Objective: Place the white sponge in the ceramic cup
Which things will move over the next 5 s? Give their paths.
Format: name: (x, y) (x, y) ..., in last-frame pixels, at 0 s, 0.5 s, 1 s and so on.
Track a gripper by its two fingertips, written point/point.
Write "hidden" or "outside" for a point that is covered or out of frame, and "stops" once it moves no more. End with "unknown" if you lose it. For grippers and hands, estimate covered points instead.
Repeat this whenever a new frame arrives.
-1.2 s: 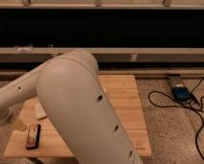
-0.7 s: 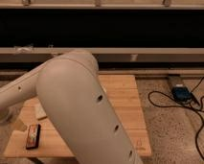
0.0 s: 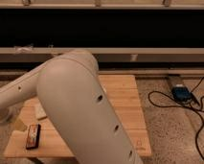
robot's right gripper: (23, 133)/outside (23, 133)/outside (25, 130)/(1, 121) (43, 116)/(19, 106) (63, 108)/(40, 98) (65, 102)/(41, 95) (55, 97)/(31, 93) (53, 103)/(30, 103) (51, 107)/(28, 109) (49, 105)/(28, 110) (49, 106)/(28, 112)

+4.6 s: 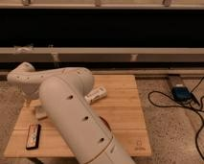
white sponge: (41, 111) (41, 111) (41, 111) (40, 110) (40, 97) (40, 85) (40, 72) (46, 75) (48, 77) (49, 80) (49, 83)
robot's right gripper: (49, 105)/(28, 110) (49, 107)/(29, 112) (47, 110)/(33, 114) (41, 110)/(39, 111) (32, 99)/(31, 100) (34, 84)/(33, 85) (40, 72)/(38, 72) (44, 75)/(43, 75) (48, 76)/(47, 76) (54, 79)/(41, 77) (57, 80)/(37, 77)

